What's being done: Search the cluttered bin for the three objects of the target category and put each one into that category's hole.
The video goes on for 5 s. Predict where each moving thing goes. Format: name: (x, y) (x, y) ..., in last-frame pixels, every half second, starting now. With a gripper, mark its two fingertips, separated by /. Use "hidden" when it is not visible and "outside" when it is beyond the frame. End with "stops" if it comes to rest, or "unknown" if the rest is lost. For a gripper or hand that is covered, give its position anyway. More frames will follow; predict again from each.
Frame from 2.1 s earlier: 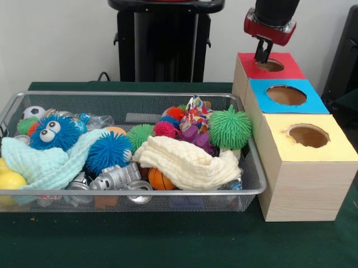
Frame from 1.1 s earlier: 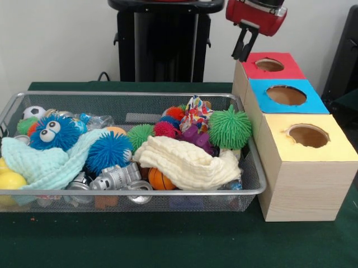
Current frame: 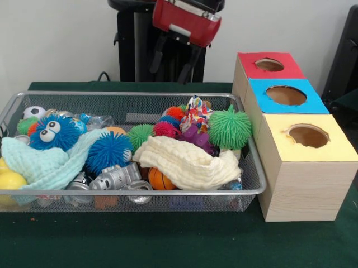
mint green cloth: (51, 163) (51, 163) (51, 163) (51, 163) (51, 163) (50, 163) (50, 163) (50, 163) (49, 164) (47, 166) (45, 167)
robot gripper: (153, 72)/(181, 83) (96, 79)/(128, 93) (53, 92)/(86, 106) (55, 122)/(89, 135) (69, 151)/(103, 160) (55, 161)/(87, 173) (44, 165)/(77, 174) (41, 156)/(71, 166) (43, 159)/(71, 169) (41, 165)/(63, 174) (39, 172)/(53, 179)

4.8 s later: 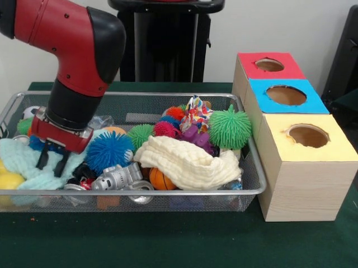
mint green cloth: (46, 166) (45, 166) (57, 159) (80, 142) (111, 132) (144, 122) (172, 115) (170, 112) (145, 119) (130, 123) (130, 123)
colorful polka-dot cloth: (48, 193) (49, 191) (61, 180) (79, 164) (108, 154) (131, 139) (148, 125) (138, 115) (112, 142) (99, 156) (99, 156)
blue spiky ball with eyes: (52, 139) (51, 140) (55, 137) (55, 143) (65, 157) (70, 162) stops
blue spiky ball with eyes: (110, 153) (111, 153) (116, 152) (129, 146) (149, 137) (163, 131) hidden (146, 146) (137, 147) (133, 148) (133, 148)
cream cloth: (188, 163) (188, 163) (191, 163) (193, 162) (195, 162) (201, 163) (203, 166) (198, 165) (196, 164) stops
robot gripper: (40, 169)/(57, 176) (41, 173)/(52, 179) (68, 159)/(79, 165) (100, 144)/(109, 151) (132, 134)/(141, 140) (160, 126)/(170, 133) (178, 127)/(189, 132) (170, 122)/(189, 129) (160, 91)/(185, 98) (150, 60)/(178, 69) (126, 57)/(154, 67)

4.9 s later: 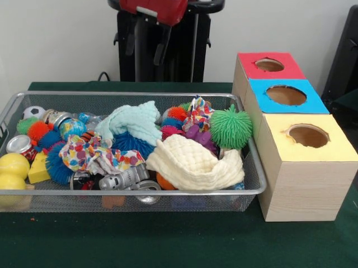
orange tiger plush toy: (89, 140) (89, 140) (89, 140) (89, 140) (89, 140) (89, 140) (89, 140) (90, 140) (91, 140) (94, 140) (104, 138)
mint green cloth: (130, 123) (130, 123) (130, 123) (130, 123) (131, 123) (131, 123) (131, 123) (132, 123) (134, 123) (137, 123) (144, 122)
blue spiky ball with eyes: (133, 148) (133, 148) (133, 148) (133, 148) (133, 148) (133, 148) (133, 148) (133, 148) (134, 148) (138, 148) (143, 147)
robot gripper: (129, 55)/(157, 64) (101, 79)/(129, 90) (83, 102)/(110, 114) (68, 122)/(93, 135) (62, 137)/(86, 148) (63, 140)/(87, 151) (66, 135)/(91, 146) (72, 130)/(96, 142) (73, 134)/(97, 145) (79, 139)/(100, 148) (96, 139)/(109, 145)

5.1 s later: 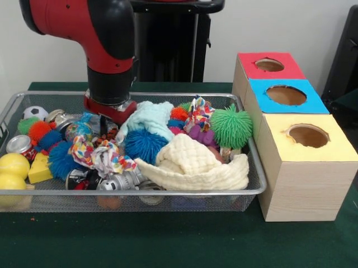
orange tiger plush toy: (109, 138) (117, 135) (119, 127) (121, 108) (123, 87) (124, 64) (143, 42) (176, 39) (217, 38) (242, 40) (247, 46)
mint green cloth: (146, 121) (148, 120) (151, 118) (156, 114) (153, 115) (144, 122) (141, 123) stops
robot gripper: (103, 138)/(113, 143) (116, 133)/(123, 137) (120, 122)/(127, 126) (121, 101)/(129, 105) (122, 81)/(131, 85) (122, 57)/(133, 62) (143, 38)/(152, 43) (176, 33)/(185, 39) (216, 31)/(225, 37) (241, 34)/(250, 39) (246, 41)/(255, 45)

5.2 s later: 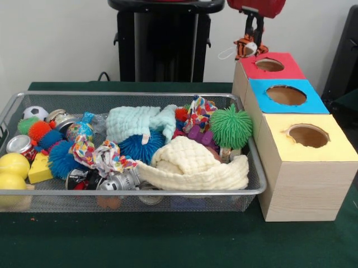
orange tiger plush toy: (249, 48) (246, 58) (255, 60) (262, 61) (263, 61) (265, 60) stops
robot gripper: (248, 44)/(256, 47) (246, 54)/(254, 58) (254, 57)/(262, 61) (261, 59)/(269, 63) (260, 60)/(274, 67) (258, 57)/(279, 66) (263, 48)/(284, 57) (262, 39)/(280, 47) (261, 41)/(268, 44) (252, 48)/(259, 50) (248, 55)/(254, 57)

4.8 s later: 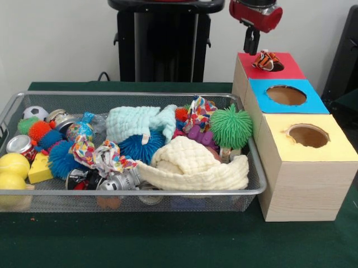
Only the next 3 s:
robot gripper: (246, 52)/(253, 55) (250, 56)/(256, 59) (260, 56)/(266, 59) (263, 60)/(269, 63) (262, 69)/(269, 72) (268, 67)/(274, 70) (275, 41)/(282, 44)

